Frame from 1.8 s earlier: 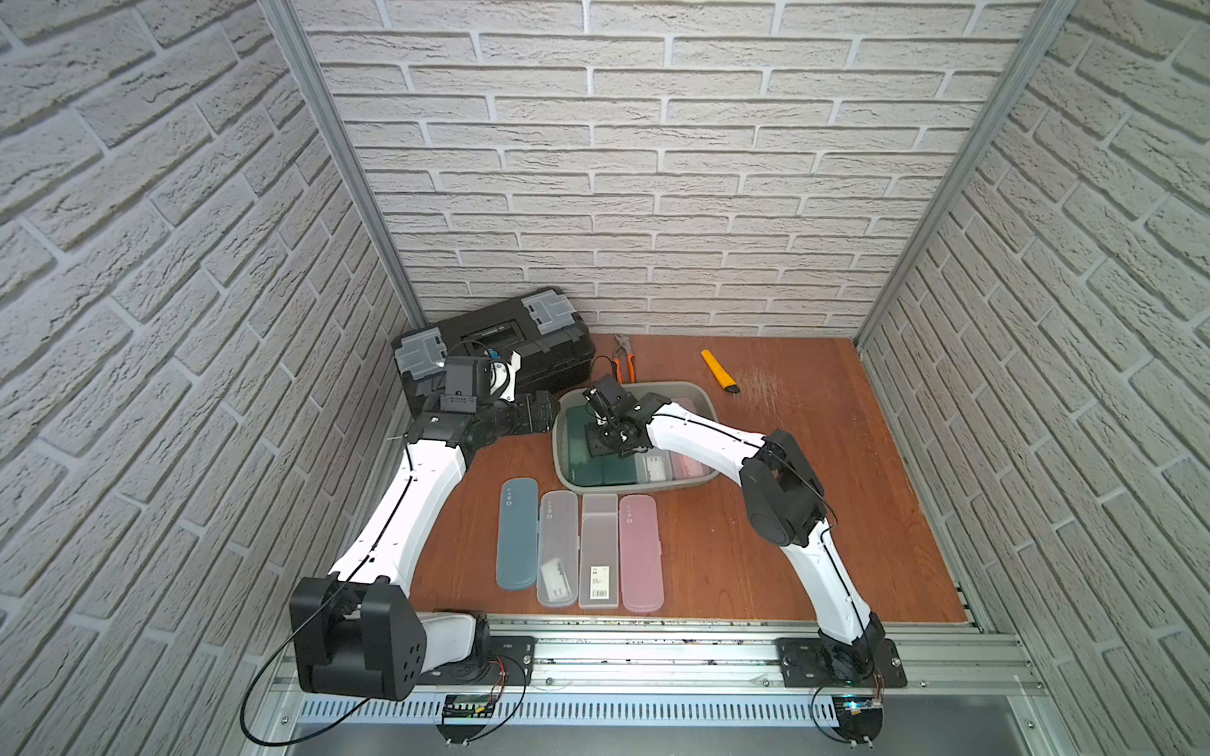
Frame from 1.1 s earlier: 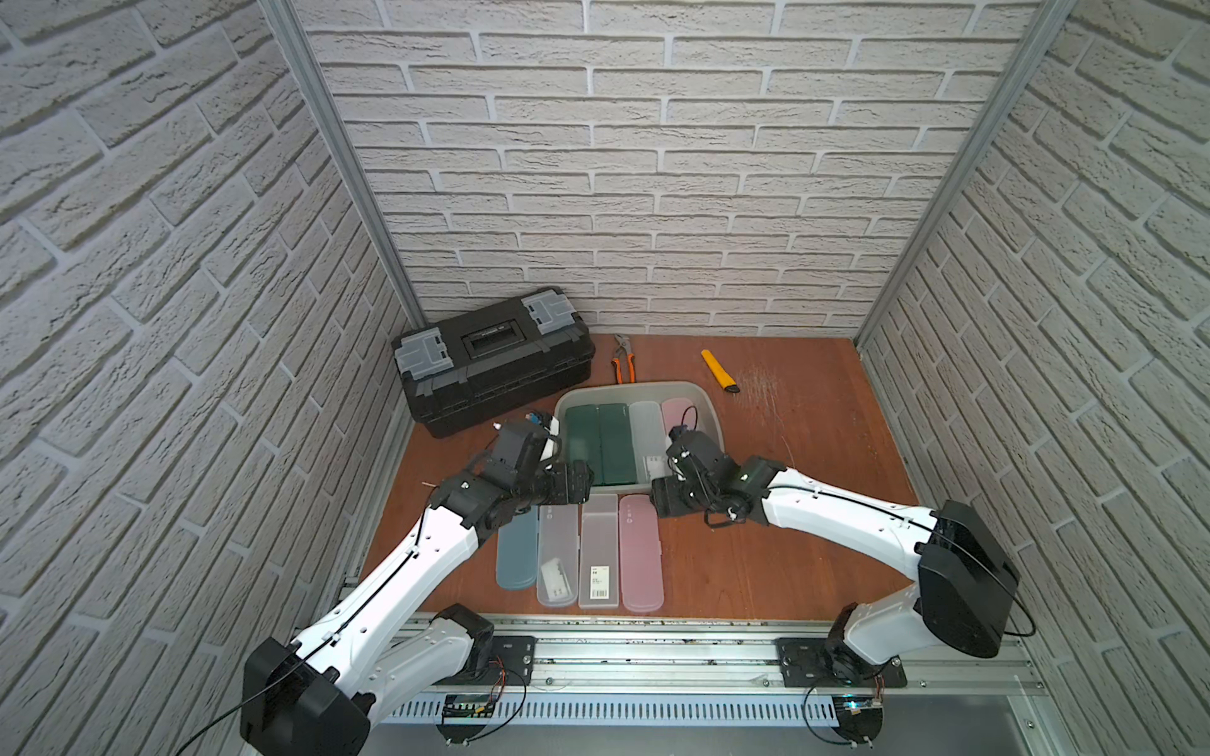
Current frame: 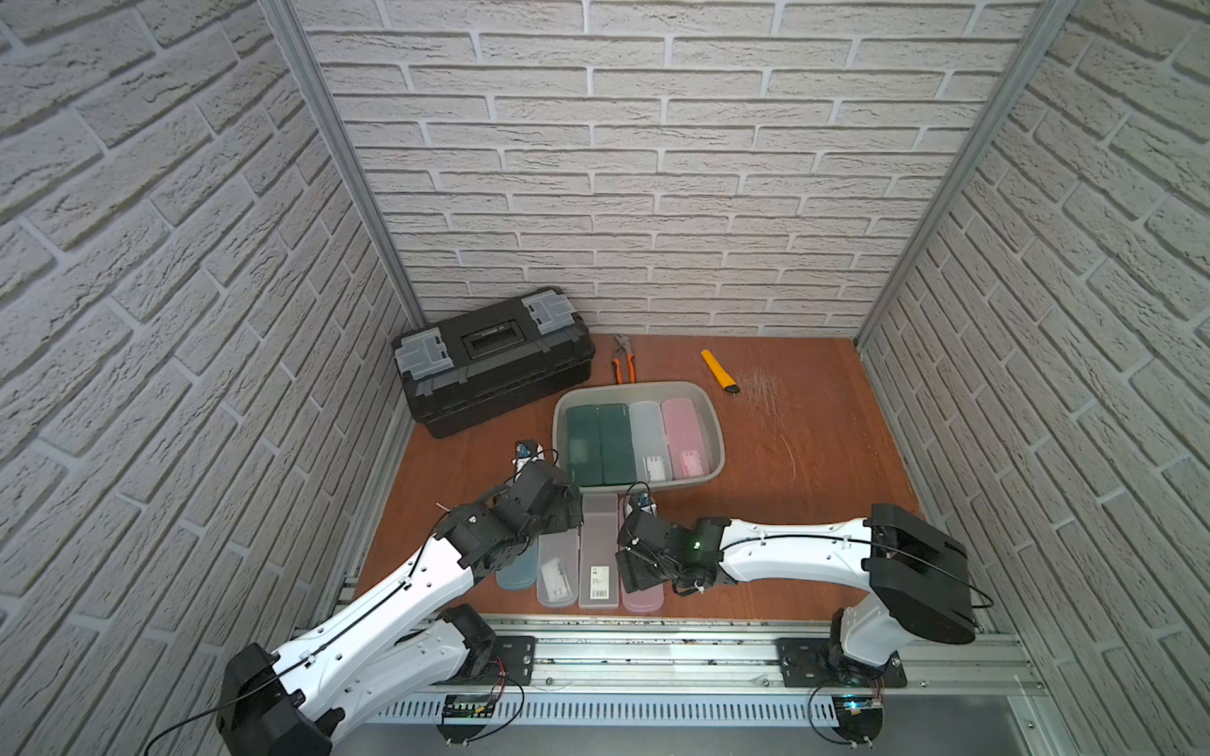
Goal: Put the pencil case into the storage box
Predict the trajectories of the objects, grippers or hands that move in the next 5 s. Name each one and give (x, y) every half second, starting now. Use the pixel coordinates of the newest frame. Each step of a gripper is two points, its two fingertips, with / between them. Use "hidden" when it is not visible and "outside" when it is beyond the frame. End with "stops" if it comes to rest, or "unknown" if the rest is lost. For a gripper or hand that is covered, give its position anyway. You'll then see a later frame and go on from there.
pink pencil case: (641, 554) (647, 554) (667, 549) (668, 548) (666, 550) (668, 544) (669, 480) (667, 419) (676, 423) (682, 433) (684, 434)
robot's left gripper: (526, 503)/(576, 497) (518, 504)/(568, 497) (525, 504)/(575, 498) (527, 503)/(577, 497) (529, 500)/(579, 495) (552, 480)/(603, 483) (536, 442)/(586, 439) (568, 430)/(612, 423) (569, 447)/(610, 441) (566, 470)/(607, 465) (575, 478)/(616, 472)
robot's right gripper: (619, 572)/(655, 560) (626, 568)/(664, 559) (659, 567)/(701, 554) (660, 594)/(700, 576) (659, 592)/(691, 576) (674, 600)/(706, 580) (657, 548)/(690, 532) (647, 443)/(681, 439) (658, 449)/(690, 443) (669, 457)/(701, 450) (670, 458)/(705, 451)

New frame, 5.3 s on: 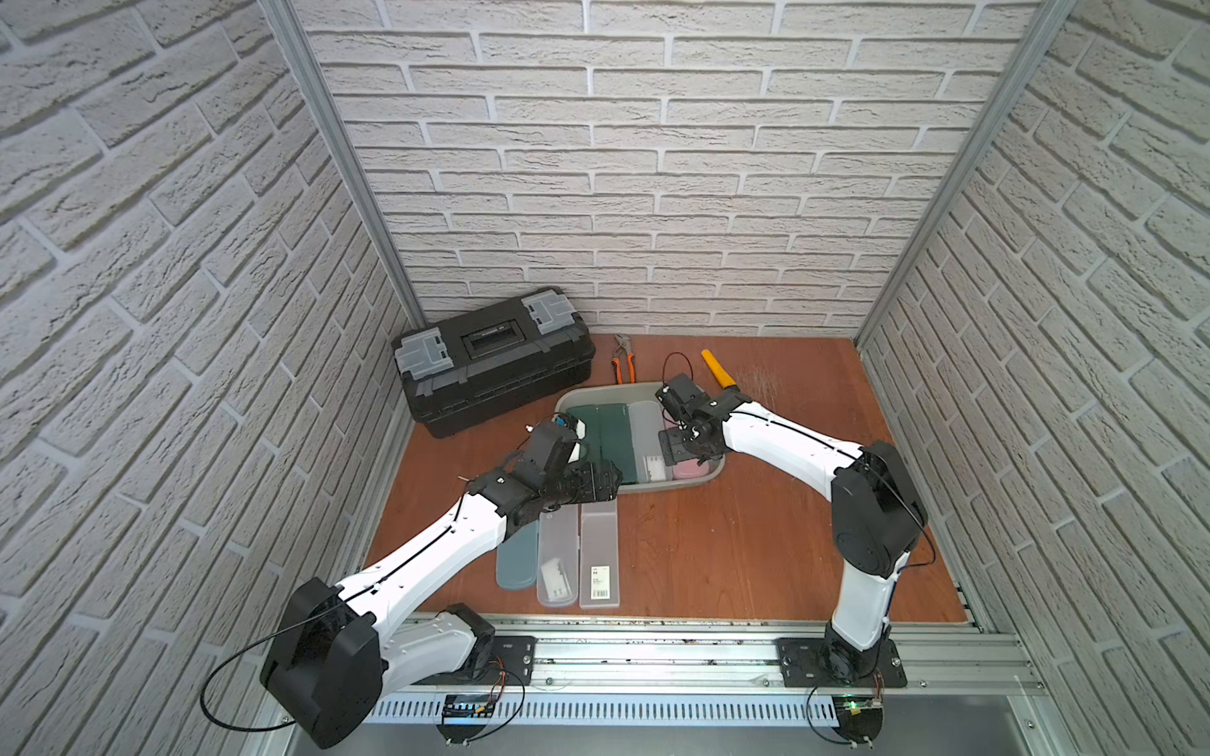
clear rectangular pencil case with label: (599, 550) (599, 550) (599, 550) (599, 550) (606, 550) (617, 550) (620, 550) (633, 550) (658, 548) stops
robot's left gripper: (579, 481)/(621, 477) (584, 511)/(630, 511) (577, 548)/(626, 549) (575, 560)/(625, 562) (597, 553)/(646, 554) (598, 549)/(649, 550) (579, 563)/(629, 564) (620, 564)/(669, 570) (584, 528)/(633, 527) (512, 527)/(561, 514) (511, 536)/(561, 525)
robot's right gripper: (671, 451)/(707, 444) (692, 436)/(728, 432) (710, 490)/(744, 487) (720, 499)/(755, 497) (729, 505)/(766, 501) (723, 513)/(759, 508) (715, 514)/(749, 509) (718, 514)/(752, 509) (691, 539)/(724, 535) (643, 577)/(681, 567) (637, 589)/(677, 579)

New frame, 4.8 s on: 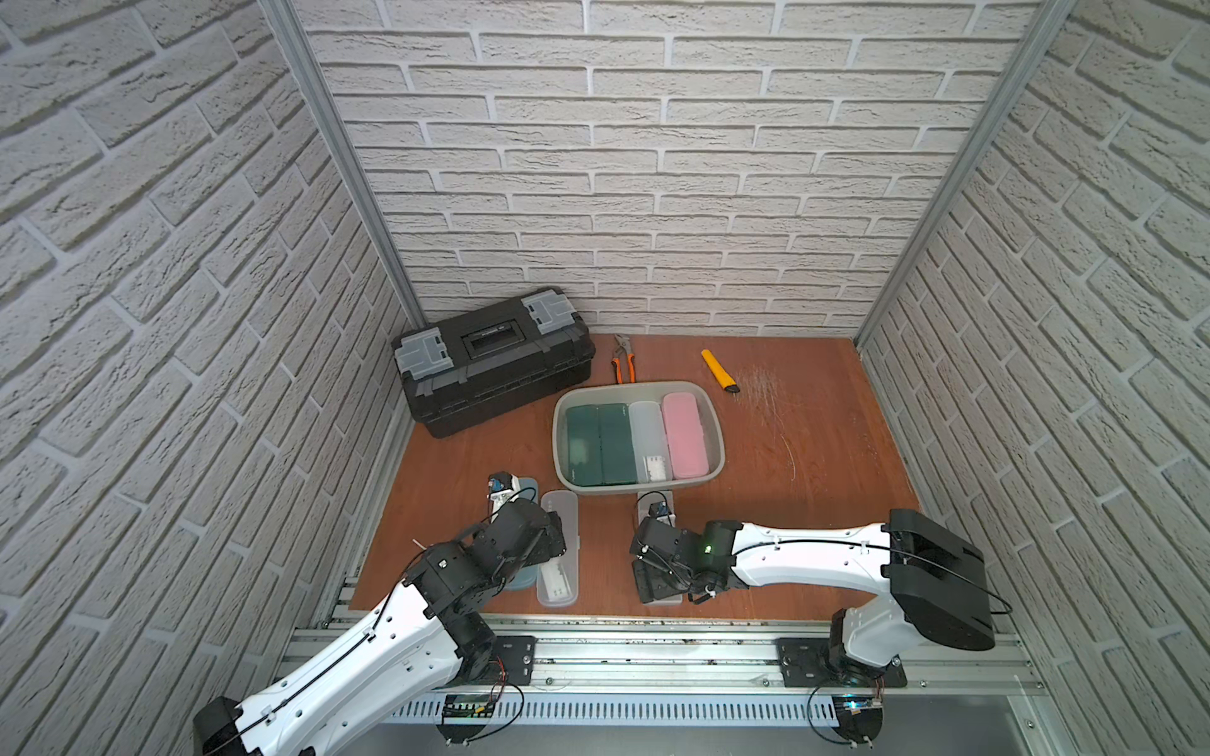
clear rectangular pencil case with label: (660, 548) (657, 548) (665, 550) (668, 550) (660, 495) (650, 416) (650, 432) stops
robot's left gripper: (510, 535)/(559, 522) (512, 536)/(561, 526) (520, 533)/(569, 524) (526, 518)/(576, 510) (513, 459)/(564, 449) (543, 444)/(586, 436) (532, 469)/(576, 459) (527, 481)/(571, 469) (521, 503)/(564, 489) (526, 536)/(571, 522) (527, 545)/(573, 533)
robot's right gripper: (638, 586)/(677, 577) (642, 591)/(681, 581) (662, 594)/(695, 586) (673, 617)/(705, 600) (655, 553)/(687, 539) (645, 458)/(676, 452) (643, 465)/(673, 461) (639, 466)/(672, 462) (639, 453)/(675, 448) (633, 449)/(664, 442) (636, 459)/(667, 450)

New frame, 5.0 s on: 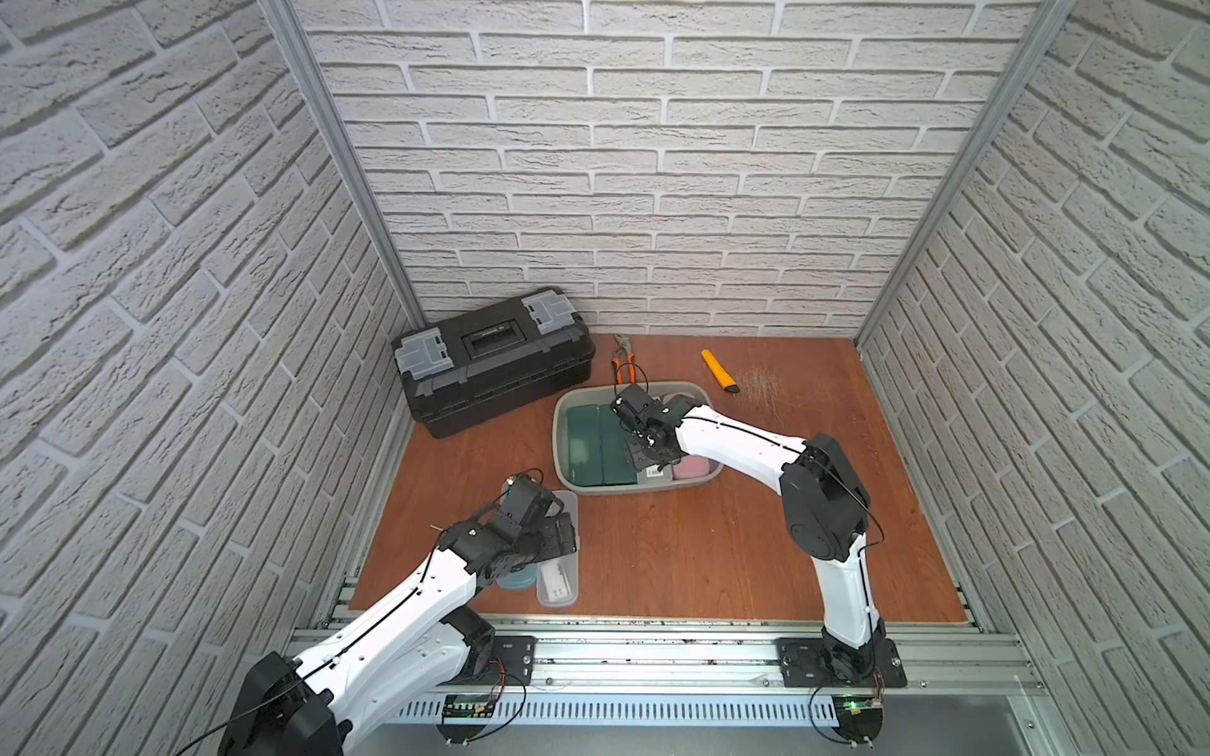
frosted rounded pencil case: (558, 548) (558, 548) (561, 548) (594, 546) (593, 546) (592, 546) (592, 546) (593, 547) (597, 548) (590, 550) (585, 518)
robot's left gripper: (527, 545)/(573, 533) (532, 553)/(579, 543) (541, 556)/(588, 550) (569, 548)/(617, 546) (538, 523)/(586, 516) (488, 529)/(535, 508) (482, 536)/(527, 512) (481, 538)/(526, 513) (475, 536)/(521, 510) (465, 524)/(513, 498) (469, 491)/(518, 472)
robot's right gripper: (636, 459)/(667, 450) (639, 456)/(671, 445) (664, 450)/(698, 440) (676, 462)/(710, 452) (639, 521)/(672, 504) (601, 579)/(634, 554) (597, 585)/(630, 561) (601, 587)/(630, 565) (612, 594)/(640, 567) (612, 601)/(637, 570) (604, 578)/(629, 547)

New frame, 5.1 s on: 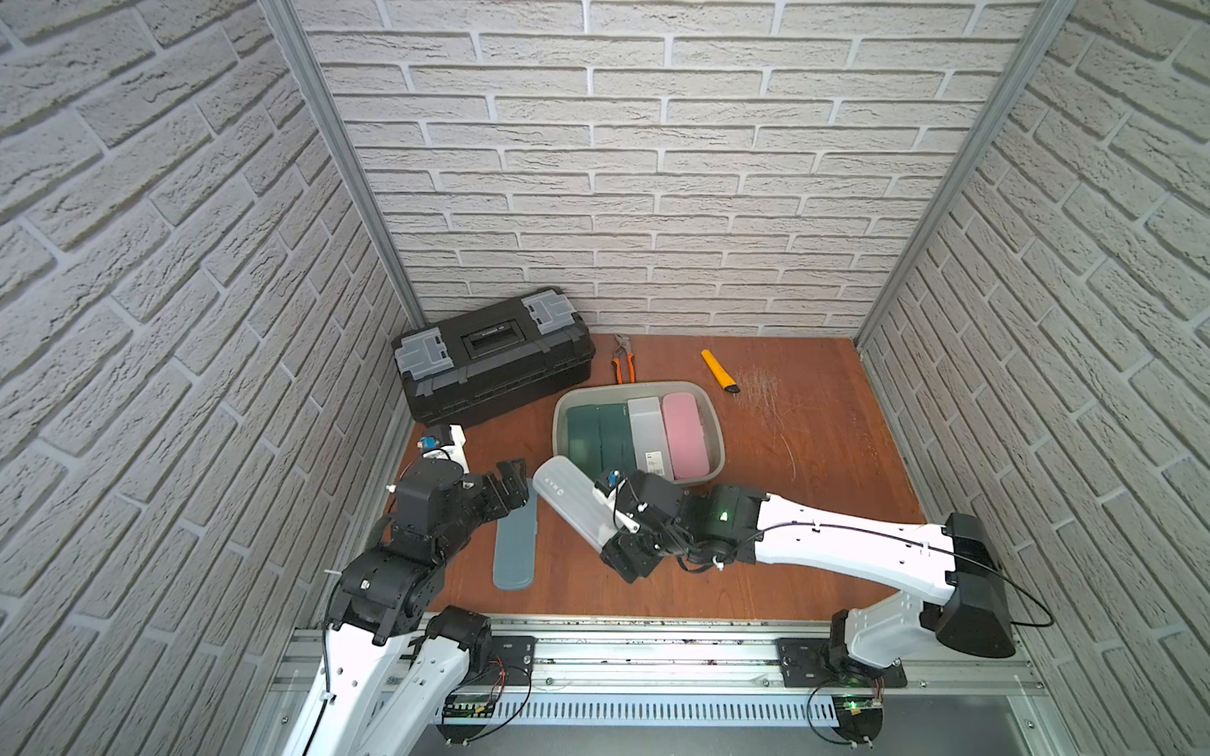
frosted rounded pencil case: (584, 510) (622, 408) (618, 421) (616, 434) stops
robot's left gripper: (476, 478)/(525, 461) (541, 413)/(585, 413) (525, 416)/(568, 415) (525, 416)/(569, 415) (525, 416)/(568, 415) (514, 419)/(560, 417) (489, 471)/(536, 456) (491, 535)/(538, 515) (493, 563)/(539, 542) (513, 569)/(562, 555) (497, 530)/(545, 512)
robot's right gripper: (604, 557)/(631, 529) (617, 448)/(652, 441) (609, 450)/(643, 447) (608, 458)/(641, 456) (600, 459)/(639, 456) (601, 453)/(634, 447) (613, 458)/(649, 449) (649, 480)/(686, 471) (656, 490)/(693, 481) (656, 495)/(691, 486) (624, 520)/(660, 507)

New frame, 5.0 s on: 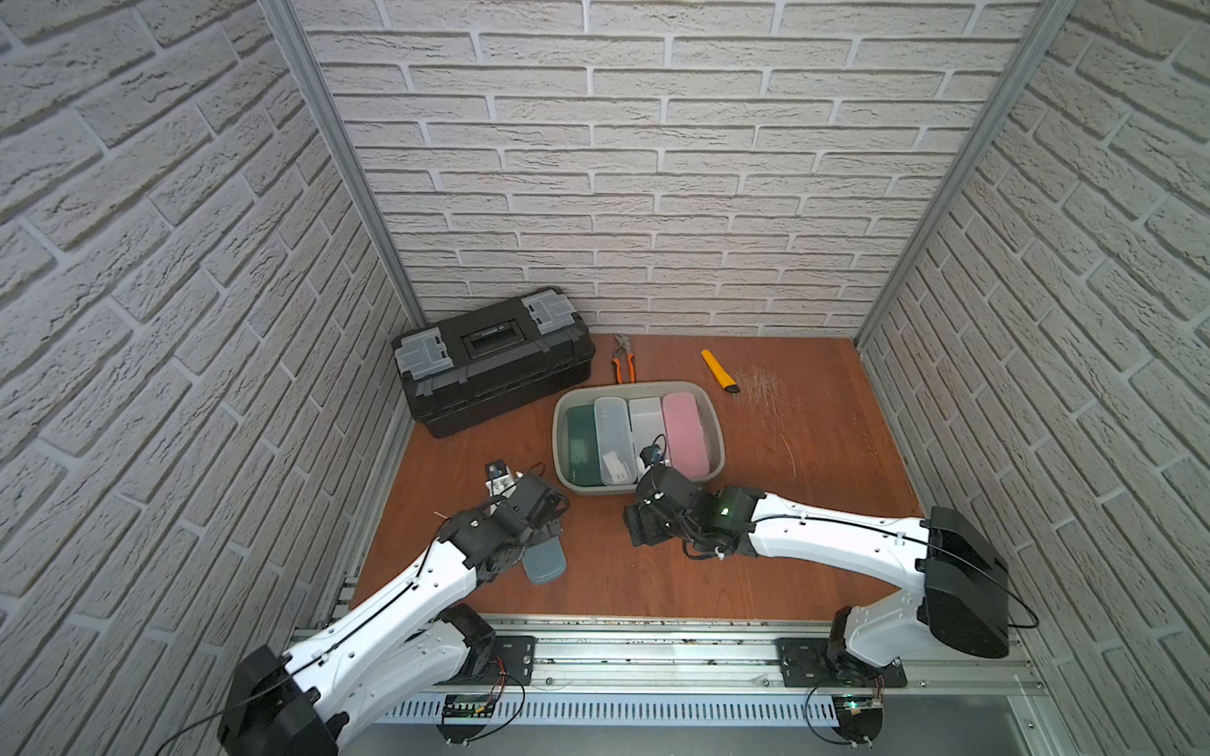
blue pencil case: (535, 529) (533, 529) (533, 529) (533, 529) (540, 511) (556, 464) (592, 437) (584, 441) stops
robot's left gripper: (497, 530)/(546, 512) (446, 493)/(492, 464) (437, 477)/(483, 452) (438, 470)/(484, 446) (438, 461)/(485, 439) (470, 451)/(517, 438) (486, 451)/(533, 443) stops
robot's right gripper: (624, 520)/(660, 507) (549, 555)/(588, 536) (520, 570)/(559, 551) (523, 576)/(557, 560) (537, 572)/(570, 553) (555, 496)/(592, 482) (579, 472)/(613, 464) (565, 473)/(603, 465) (588, 446)/(608, 443) (586, 467)/(597, 465) (584, 456)/(607, 451)

